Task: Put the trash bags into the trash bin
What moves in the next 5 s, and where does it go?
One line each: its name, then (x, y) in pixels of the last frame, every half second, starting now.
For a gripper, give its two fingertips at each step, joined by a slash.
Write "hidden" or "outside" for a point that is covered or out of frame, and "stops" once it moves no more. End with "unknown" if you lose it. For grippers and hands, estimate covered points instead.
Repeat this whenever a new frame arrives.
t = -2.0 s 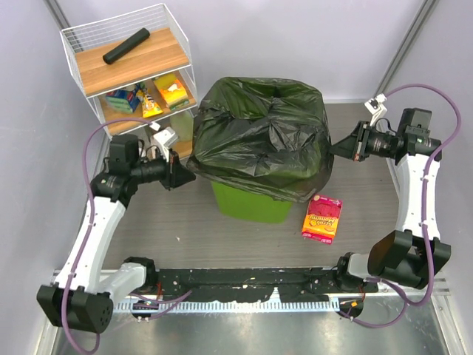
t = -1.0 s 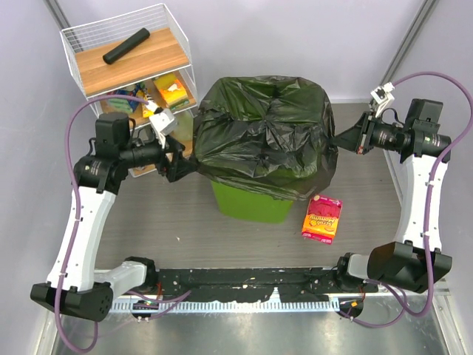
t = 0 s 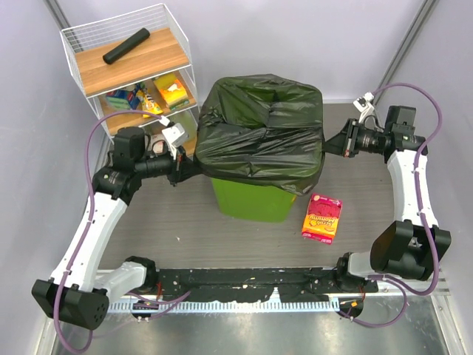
robot's left gripper: (201, 169)/(201, 169) (200, 171)/(200, 171) (203, 171)/(203, 171) (203, 172)/(203, 172) (203, 177)/(203, 177) stops
robot's right gripper: (320, 148)/(320, 148) (319, 151)/(319, 151) (323, 148)/(323, 148) (326, 140)/(326, 140) (326, 137)/(335, 134) (330, 157)/(343, 145) (320, 180)/(332, 156) (306, 184)/(309, 175) (310, 183)/(310, 183) (309, 195)/(320, 172) (306, 181)/(317, 156)

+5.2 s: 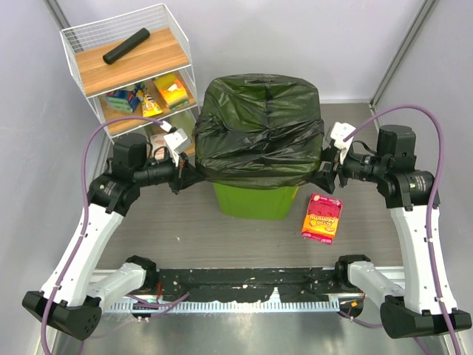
robot's left gripper: (205, 176)/(205, 177) (205, 176)/(205, 176) (207, 178)/(207, 178) (206, 182)/(206, 182) (205, 180)/(205, 180) (195, 170)/(207, 184) (187, 160)/(204, 182) (183, 151)/(202, 173) (187, 145)/(206, 165) (188, 144)/(207, 163) (186, 141)/(206, 161)
robot's right gripper: (306, 176)/(314, 157) (310, 170)/(310, 169) (310, 181)/(310, 181) (310, 185)/(310, 185) (308, 181)/(308, 181) (310, 188)/(316, 176) (323, 170)/(336, 151) (310, 107)/(324, 90) (287, 81)/(302, 64) (281, 80)/(288, 72) (282, 75)/(284, 72)

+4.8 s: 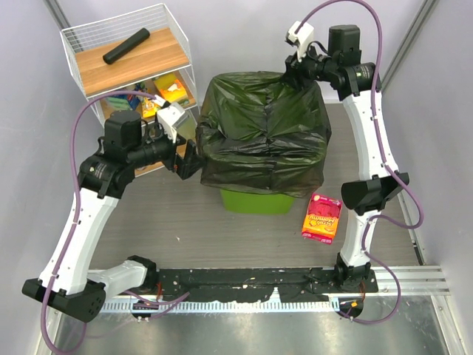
black trash bag: (265, 134) (267, 130) (269, 127) (271, 125) (272, 126) (274, 127) (276, 128) (275, 129) (273, 132) stops
robot's left gripper: (187, 141)/(206, 161) (186, 140)/(206, 160) (184, 131)/(205, 151) (184, 129)/(206, 147) (193, 115)/(215, 127) (208, 118)/(227, 126) (214, 117)/(225, 122) (228, 110)/(229, 111) (225, 108)/(232, 115) (198, 100)/(214, 113) (198, 88)/(215, 100)
robot's right gripper: (281, 79)/(286, 72) (285, 69)/(285, 69) (285, 61)/(285, 61) (288, 57)/(288, 57) (305, 64)/(305, 64) (307, 66)/(307, 66) (309, 68)/(309, 68) (317, 75)/(317, 75) (323, 92)/(323, 92) (322, 106)/(322, 106) (324, 85)/(324, 85)

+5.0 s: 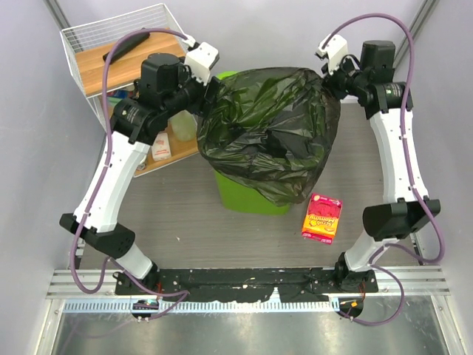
robot's left gripper: (198, 87)/(215, 98) (183, 74)/(203, 82) (199, 83)/(213, 88) (209, 105)/(210, 105) (199, 108)/(199, 108) (178, 103)/(193, 121) (190, 128)/(195, 153) (207, 140)/(211, 163) (210, 153)/(211, 155) (200, 141)/(205, 164) (206, 129)/(212, 155)
robot's right gripper: (324, 83)/(324, 83) (315, 74)/(315, 74) (315, 74)/(315, 74) (314, 85)/(314, 85) (318, 91)/(320, 89) (328, 77)/(341, 66) (335, 113)/(351, 91) (325, 133)/(335, 112) (322, 129)/(325, 123) (327, 127)/(327, 127) (327, 126)/(327, 126)

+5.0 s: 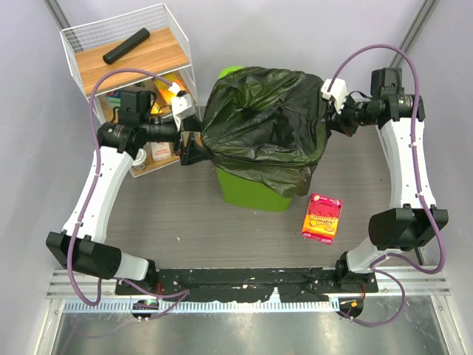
robot's left gripper: (208, 131)/(214, 156) (214, 153)/(214, 153) (213, 158)/(213, 158) (212, 157)/(212, 159) (210, 147)/(212, 152) (209, 147)/(211, 151) (211, 149)/(211, 149) (212, 155)/(212, 156) (213, 160)/(213, 160) (215, 160)/(215, 160) (217, 159)/(217, 159)
robot's right gripper: (327, 126)/(327, 126) (326, 124)/(326, 124) (327, 128)/(327, 128) (340, 125)/(347, 119) (340, 128)/(350, 106) (322, 135)/(326, 111) (319, 123)/(319, 123) (318, 130)/(318, 130) (313, 140)/(313, 140) (311, 144)/(311, 144) (310, 146)/(310, 146)

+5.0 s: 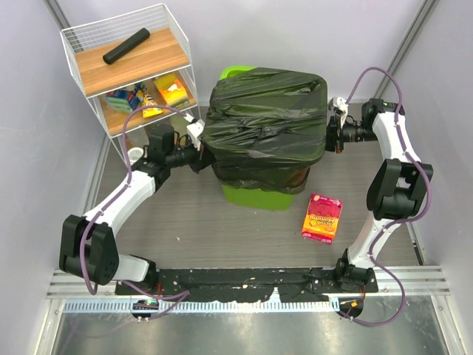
black trash bag: (265, 130) (265, 130) (266, 131) (269, 131) (271, 131) (272, 130) (272, 131) (272, 131) (272, 131) (276, 132) (288, 134)
green trash bin: (265, 134) (265, 134) (265, 134) (268, 134) (270, 133) (271, 132) (271, 133) (271, 133) (271, 133) (274, 134) (285, 135)
robot's left gripper: (217, 159)/(217, 159) (219, 158)/(219, 159) (220, 159)/(220, 159) (221, 159)/(221, 159) (223, 160)/(223, 160) (223, 161)/(223, 161) (207, 184)/(217, 191) (192, 189)/(205, 200) (165, 136)/(184, 147) (199, 136)/(215, 146) (232, 161)/(245, 175)
robot's right gripper: (309, 146)/(309, 146) (308, 149)/(308, 149) (306, 151)/(306, 151) (306, 155)/(306, 155) (306, 155)/(306, 155) (307, 154)/(307, 154) (312, 154)/(312, 154) (320, 160)/(327, 152) (347, 141)/(362, 129) (350, 163)/(368, 148) (351, 163)/(369, 149)

